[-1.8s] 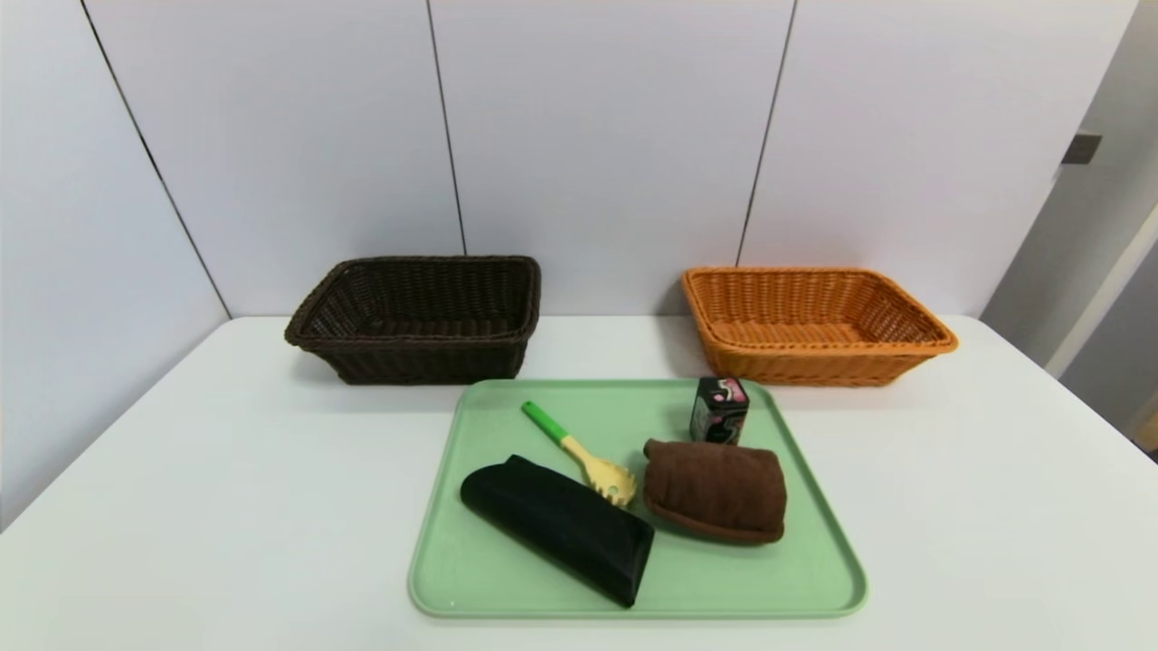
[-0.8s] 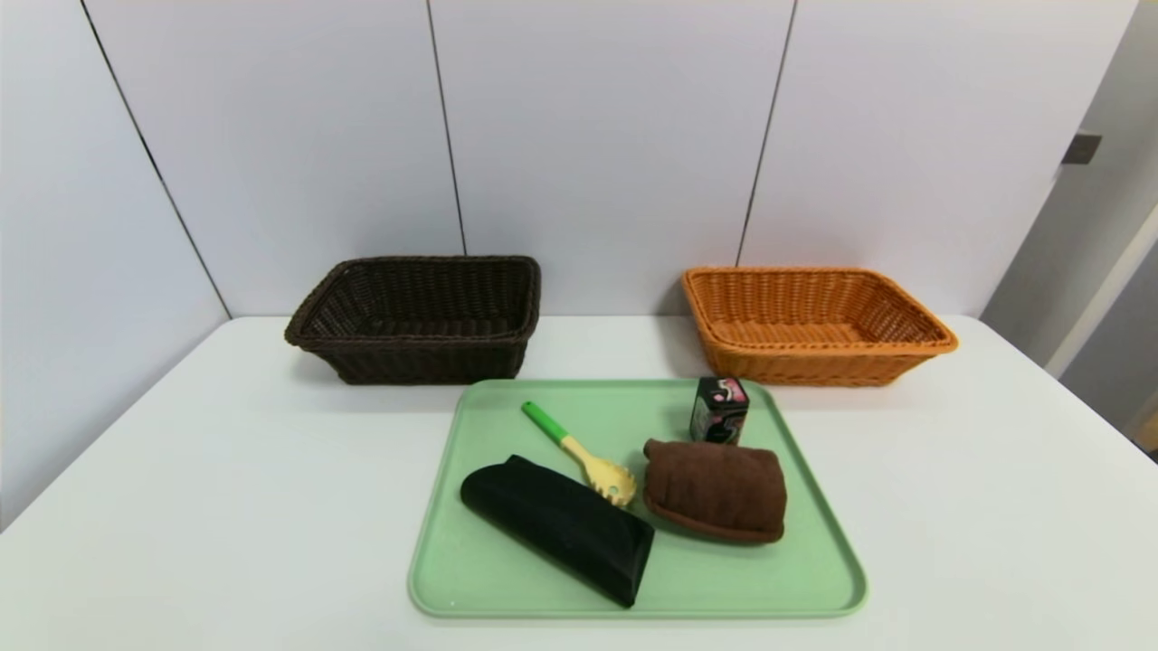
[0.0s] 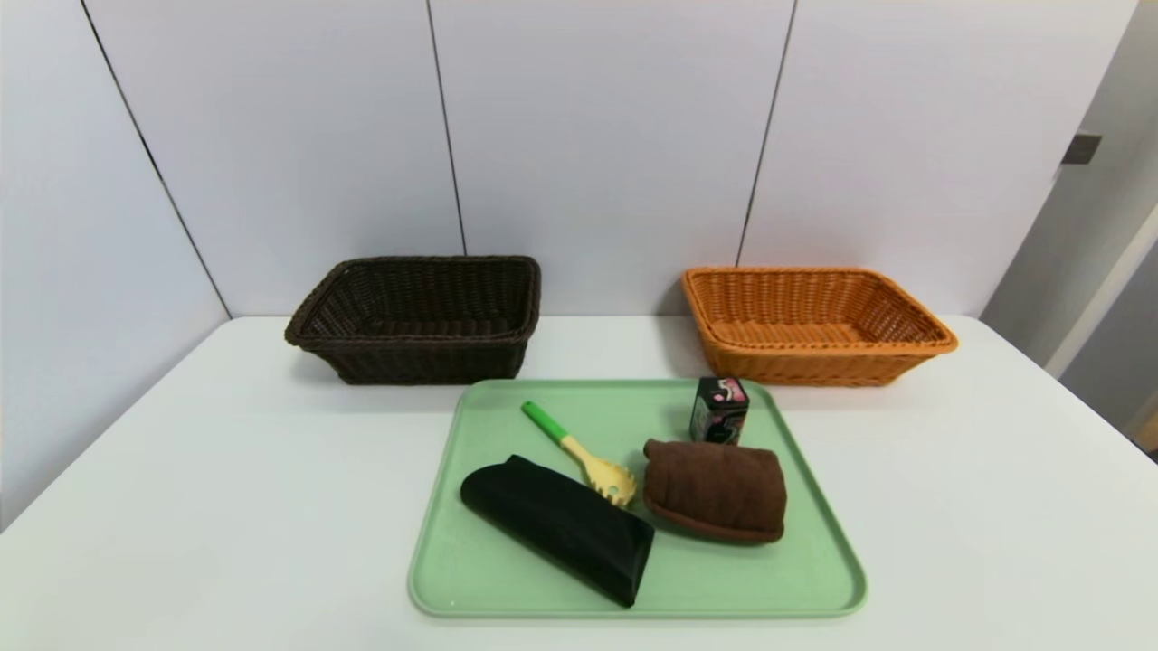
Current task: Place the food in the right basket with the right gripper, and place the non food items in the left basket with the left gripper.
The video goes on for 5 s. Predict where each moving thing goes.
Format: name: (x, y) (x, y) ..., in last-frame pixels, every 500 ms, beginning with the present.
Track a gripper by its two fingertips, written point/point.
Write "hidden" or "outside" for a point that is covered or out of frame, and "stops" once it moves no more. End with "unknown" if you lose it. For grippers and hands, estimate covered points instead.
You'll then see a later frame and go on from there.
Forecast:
small black and pink drink carton: (718, 412) (718, 412) (718, 412) (718, 412) (718, 412) (718, 412) (718, 412) (718, 412) (716, 407) (725, 364) (737, 331)
robot's left gripper: outside (24, 505)/(150, 509) (103, 412)/(214, 414) (216, 412)/(314, 414) (249, 390)/(343, 395) (245, 386)/(339, 393) (243, 387)/(337, 393) (237, 389)/(332, 396) stops
robot's right gripper: outside (1135, 482)/outside (1051, 408)/outside (912, 376)/(1010, 377) (779, 383)/(877, 377) (718, 399)/(814, 391) (682, 414)/(771, 403) (672, 431)/(754, 421) (695, 422)/(731, 418) (702, 396)/(739, 393) (724, 296)/(763, 295)

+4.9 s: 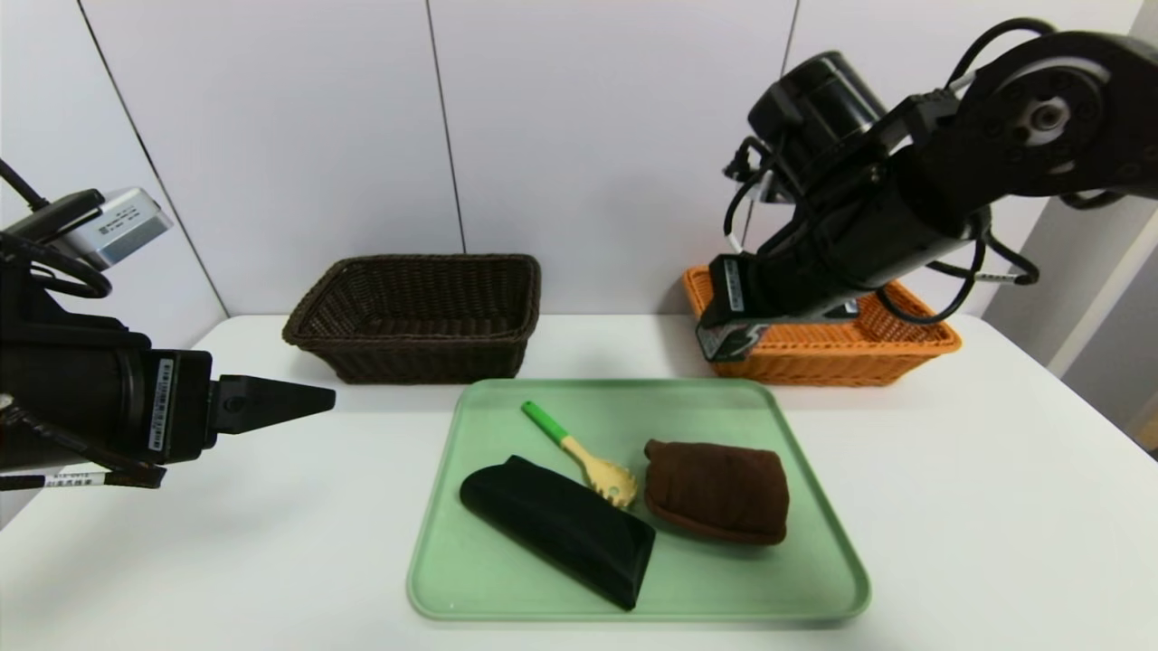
small black and pink drink carton: (731, 333) (755, 325) (779, 318) (801, 312) (795, 318) stops
robot's left gripper: (233, 391)/(328, 395) (232, 396)/(328, 398) (228, 400)/(324, 402) (223, 410)/(319, 412) (222, 412)/(318, 414) (222, 410)/(318, 412) (222, 409)/(318, 411) (240, 394)/(334, 394) (305, 373)/(386, 381) (373, 351)/(454, 367) (506, 308)/(584, 341)
robot's right gripper: (715, 320)/(754, 319) (758, 258)/(795, 260) (787, 282)/(820, 284) (787, 310)/(817, 312) (783, 317)/(823, 319) (778, 310)/(839, 313) (813, 251)/(892, 258) (885, 256)/(989, 267) (917, 342)/(1033, 348) (928, 384)/(1045, 389) (925, 382)/(1042, 391)

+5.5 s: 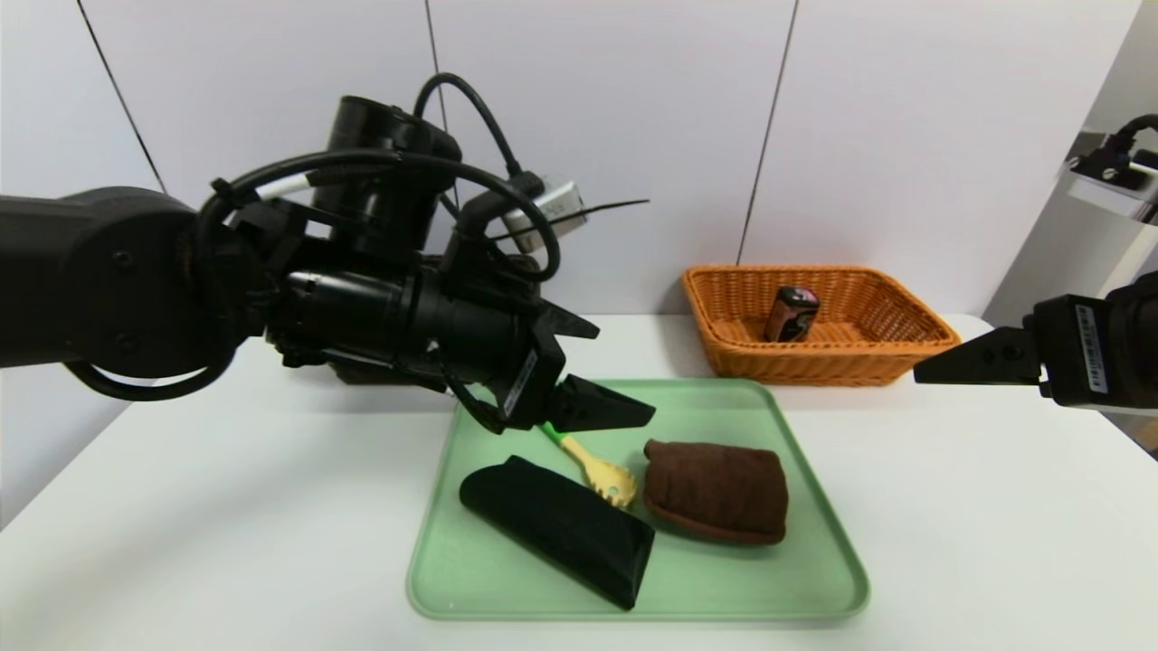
rolled brown towel: (715, 490) (715, 490) (715, 490) (716, 490) (721, 487) (726, 480) (678, 373) (540, 275) (429, 258) (392, 271) (387, 286)
robot's left gripper: (598, 338)/(652, 414) (667, 387)/(715, 481) (718, 421)/(765, 516) (715, 455)/(756, 546) (719, 471)/(748, 535) (731, 465)/(745, 490) (689, 362)/(707, 381) (535, 255)/(554, 265) (404, 249)/(422, 255) (392, 268)/(409, 272) (379, 278)/(403, 281)
robot's right gripper: (926, 379)/(1044, 389) (932, 376)/(1051, 391) (931, 382)/(1051, 397) (938, 390)/(1059, 406) (941, 391)/(1062, 407) (945, 391)/(1067, 407) (954, 392)/(1076, 409) (952, 395)/(1071, 412) (950, 397)/(1069, 414) (946, 402)/(1064, 418) (945, 407)/(1063, 422)

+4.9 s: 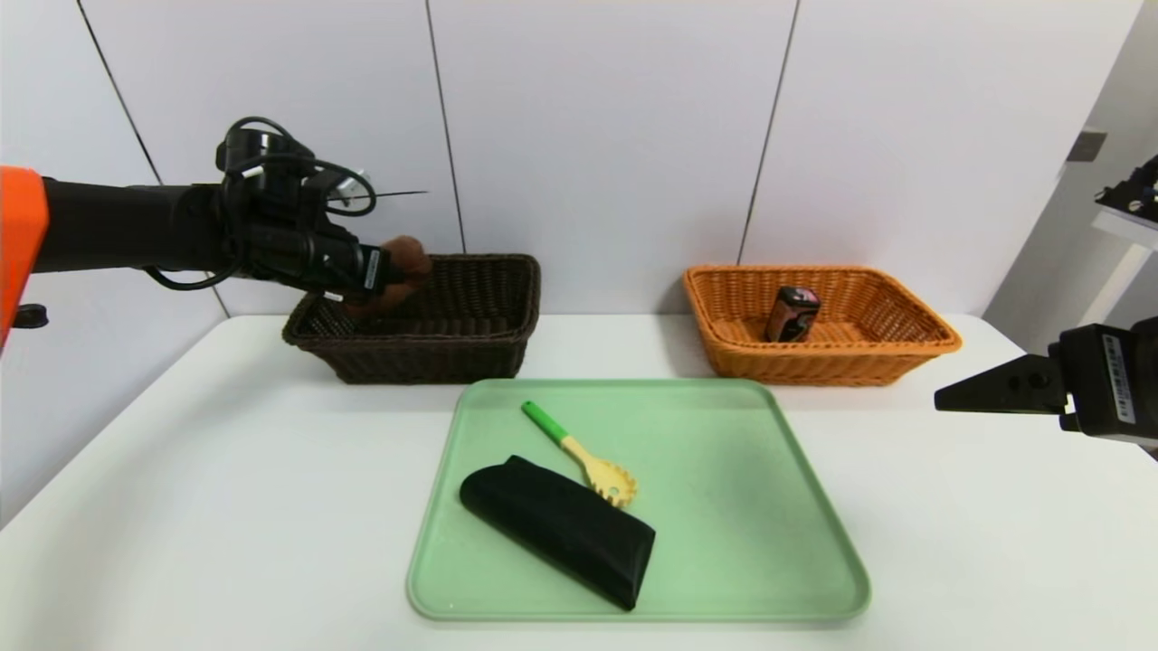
rolled brown towel: (385, 278) (394, 304) (422, 304) stops
robot's left gripper: (385, 275)/(402, 277) (366, 273)/(408, 278) (331, 238)/(389, 243) (337, 231)/(406, 233) (434, 259)/(495, 278) (539, 358)/(580, 433) (563, 443)/(585, 537) (573, 472)/(585, 567) (575, 484)/(585, 577) (583, 469)/(596, 559) (582, 480)/(594, 568)
robot's right gripper: (946, 406)/(1064, 421) (946, 408)/(1064, 423) (951, 406)/(1069, 422) (944, 408)/(1060, 424) (942, 403)/(1056, 420) (940, 415)/(1055, 430) (945, 429)/(1061, 444) (945, 441)/(1061, 456) stops

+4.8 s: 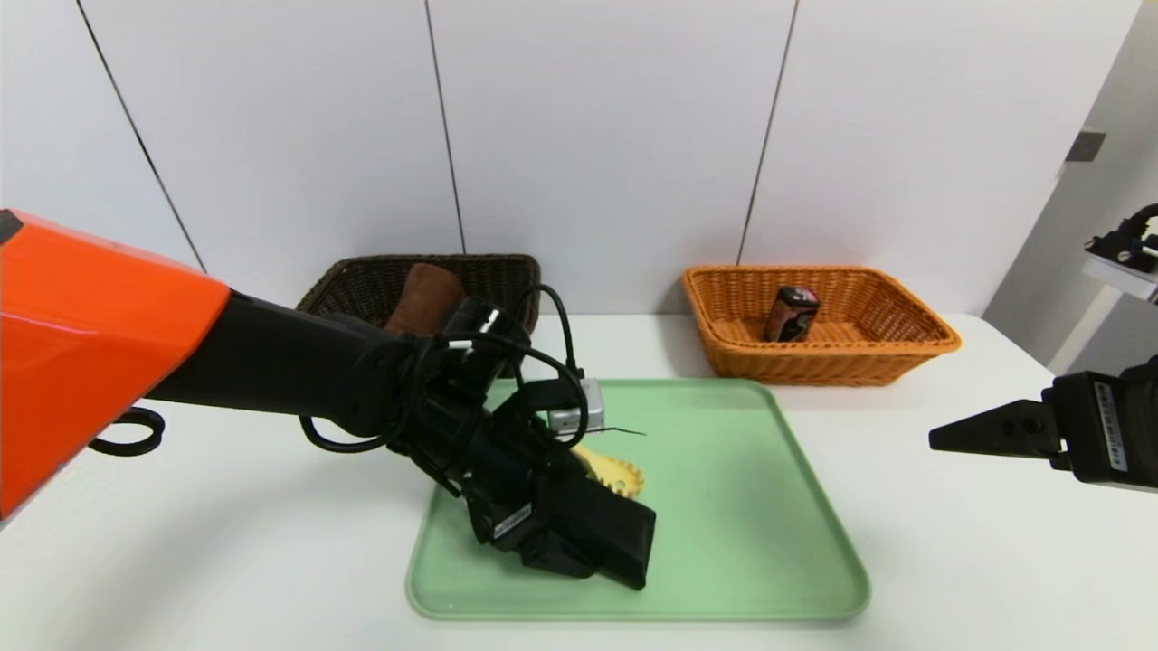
folded black cloth pouch: (563, 521) (562, 523) (561, 526) (554, 515) (514, 442) (449, 302) (403, 283) (358, 272) (351, 266) (380, 245) (382, 262)
robot's left gripper: (583, 476)/(595, 565) (582, 481)/(594, 569) (585, 499)/(591, 541) (578, 497)/(582, 527) (534, 415)/(540, 439) (465, 275)/(478, 288) (388, 244)/(401, 249) (353, 261)/(366, 264) (356, 254)/(366, 256) (383, 228)/(392, 234) (389, 242)/(395, 254)
robot's right gripper: (940, 445)/(1054, 460) (940, 447)/(1055, 462) (941, 447)/(1055, 461) (942, 446)/(1057, 461) (942, 446)/(1057, 461) (942, 447)/(1057, 462) (948, 462)/(1064, 476) (949, 466)/(1065, 479) (948, 469)/(1064, 482) stops

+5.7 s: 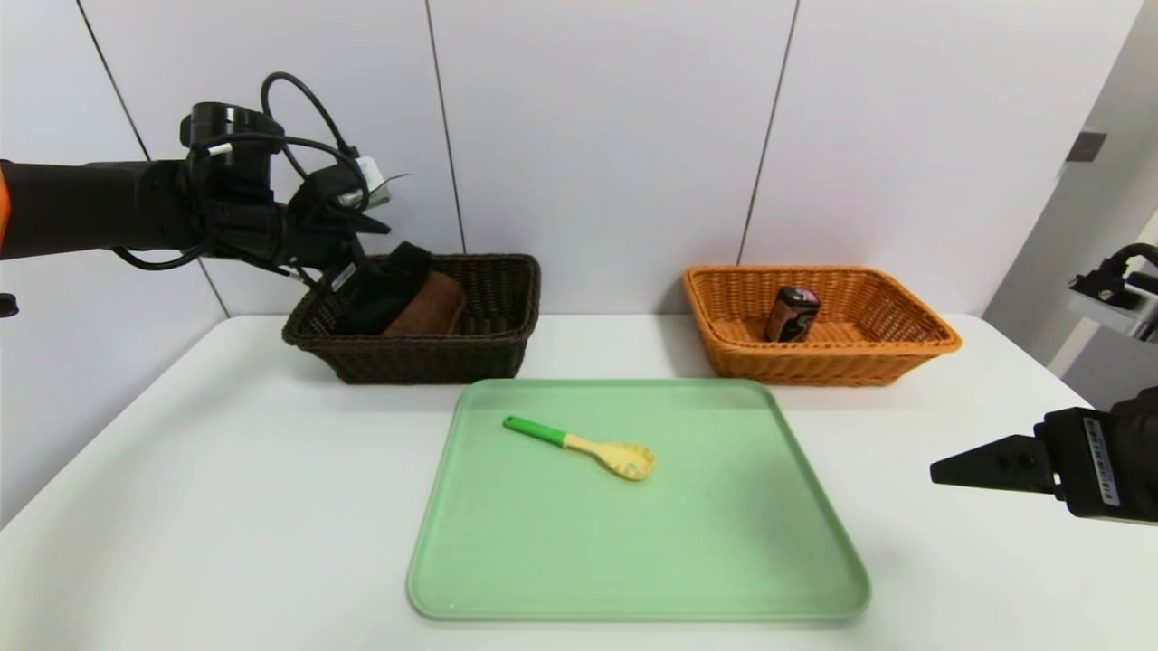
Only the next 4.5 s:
robot's left gripper: (387, 234)/(407, 273) (408, 226)/(445, 263) (494, 284)/(544, 314) (572, 334)/(612, 389) (597, 389)/(609, 468) (575, 417)/(584, 490) (566, 419)/(577, 489) stops
robot's right gripper: (941, 478)/(1058, 491) (945, 479)/(1062, 492) (954, 484)/(1072, 497) (956, 491)/(1074, 503) (963, 492)/(1081, 504) (974, 507)/(1094, 520) stops

